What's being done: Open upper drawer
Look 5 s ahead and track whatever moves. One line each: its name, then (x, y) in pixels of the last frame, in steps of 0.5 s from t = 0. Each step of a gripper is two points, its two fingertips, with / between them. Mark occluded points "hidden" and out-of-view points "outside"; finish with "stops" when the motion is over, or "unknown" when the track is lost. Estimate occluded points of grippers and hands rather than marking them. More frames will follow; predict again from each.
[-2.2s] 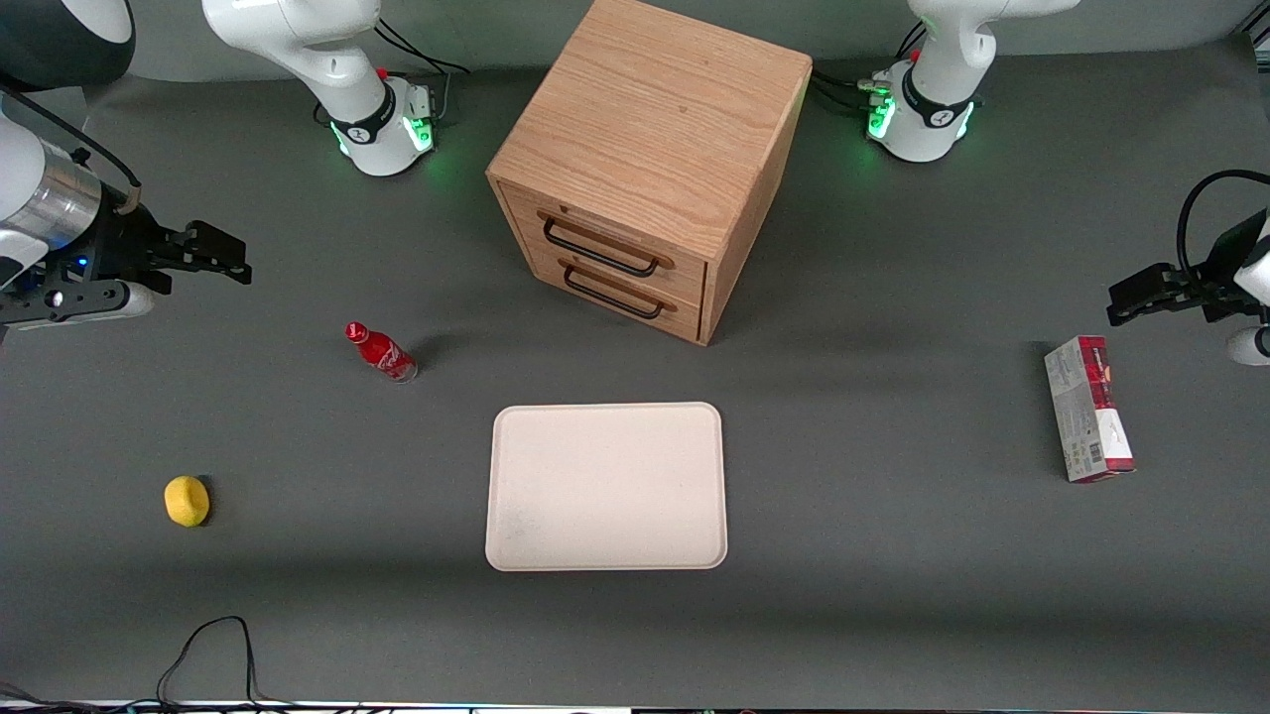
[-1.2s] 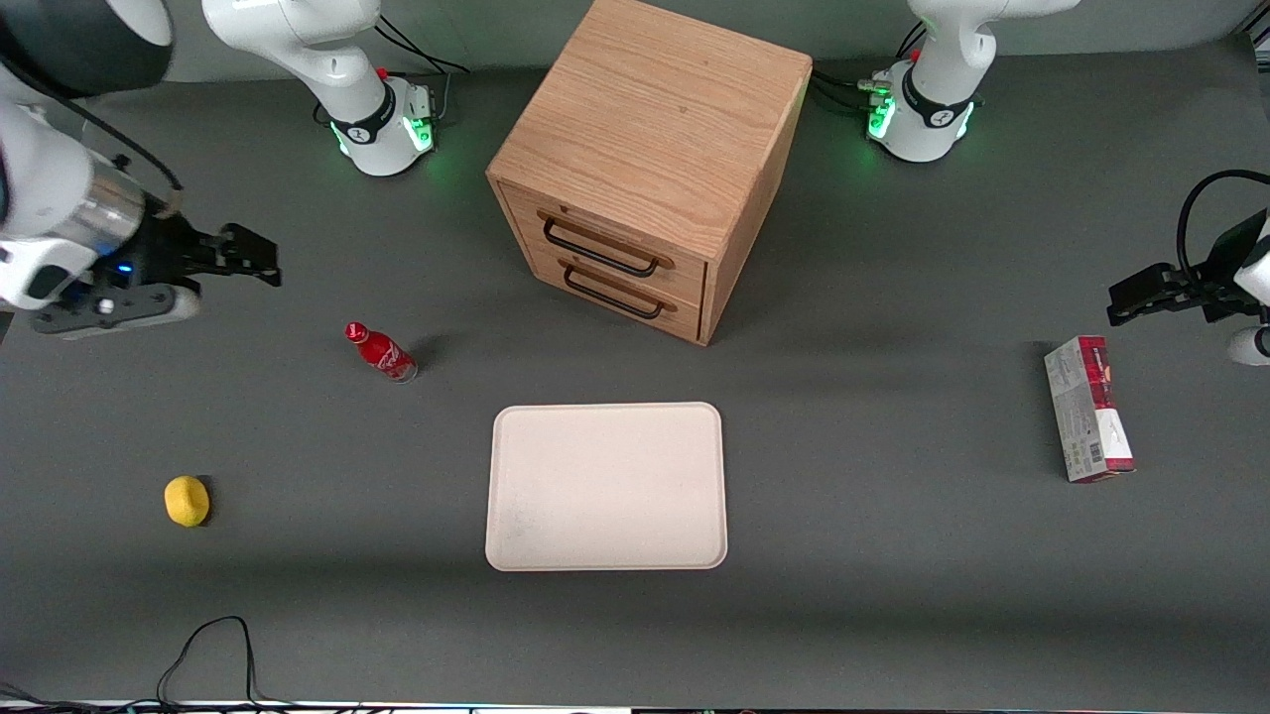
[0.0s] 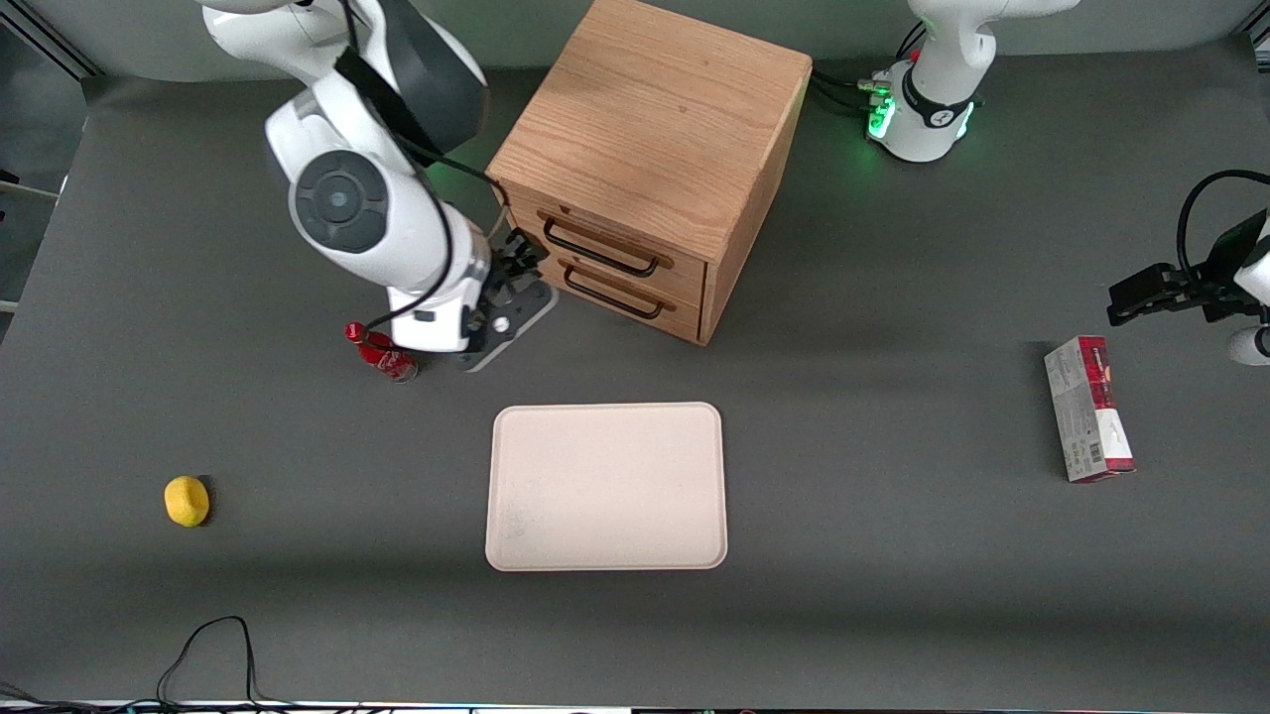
wooden upper drawer: (643, 175) (643, 175) (643, 175) (643, 175) (643, 175) (643, 175) (643, 175) (643, 175) (643, 175) (638, 185) (628, 202)
gripper: (483, 318)/(536, 273) (543, 316)/(582, 263) (541, 306)/(577, 253) (537, 300)/(572, 246) (540, 298)/(574, 244) (556, 291)/(585, 235) (562, 296)/(589, 239) (570, 302)/(597, 246) (579, 310)/(604, 253) (580, 314)/(602, 257) (558, 345)/(584, 289)

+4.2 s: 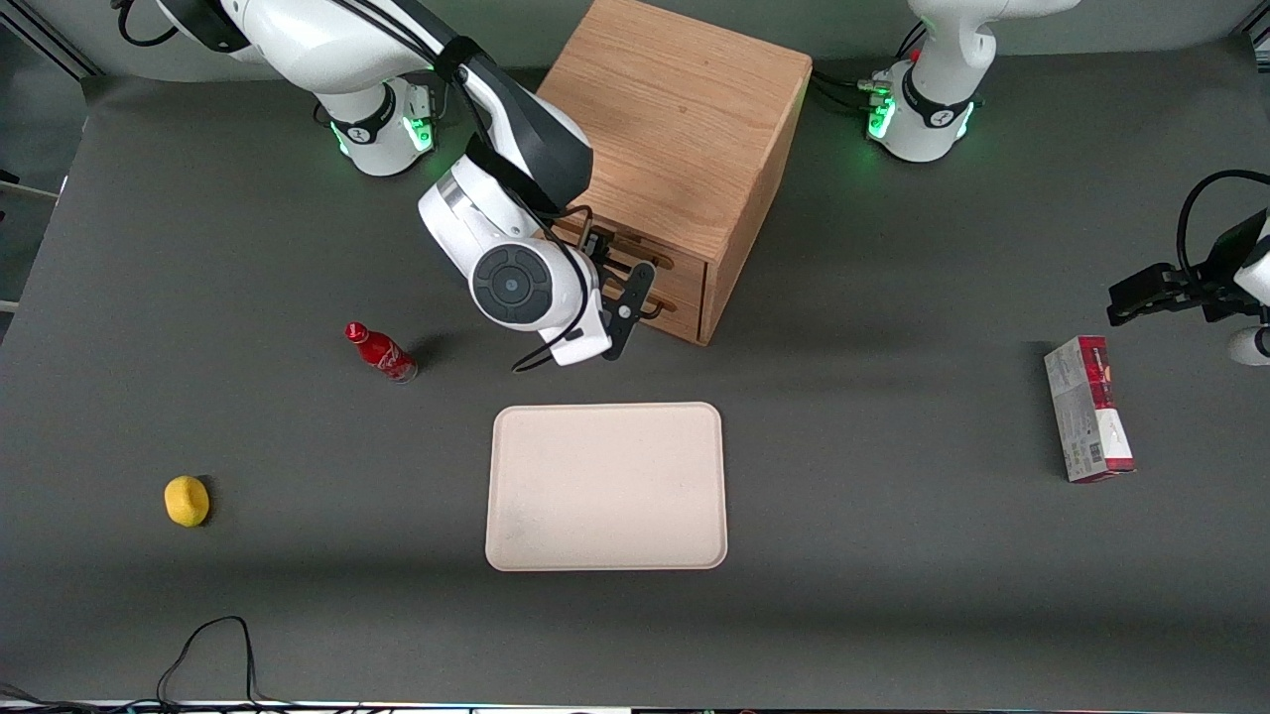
wooden upper drawer: (643, 175) (634, 192) (624, 210) (616, 226) (608, 240) (603, 251) (598, 259) (593, 269) (587, 279) (582, 288) (575, 301)
gripper: (580, 312)/(604, 255) (571, 325)/(596, 269) (557, 352)/(584, 296) (541, 375)/(570, 320) (525, 388)/(557, 333) (515, 397)/(546, 343) (517, 411)/(549, 358) (511, 424)/(544, 371) (498, 437)/(533, 383) (489, 445)/(525, 392) (480, 459)/(517, 407)

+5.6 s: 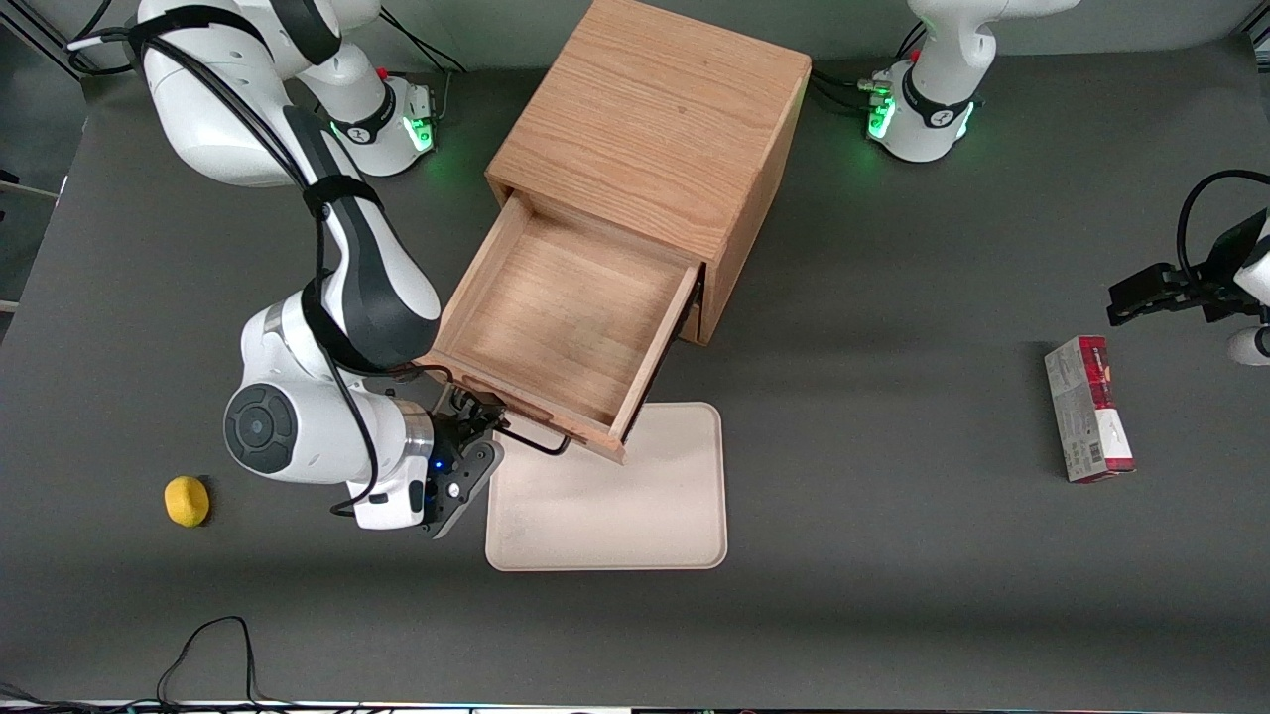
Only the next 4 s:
gripper: (465, 476)/(505, 425) (461, 479)/(501, 427) (458, 480)/(498, 429) (452, 481)/(493, 429) (434, 460)/(475, 405) (329, 411)/(379, 356) (238, 339)/(297, 298) (202, 282)/(269, 268) (159, 298)/(228, 290)

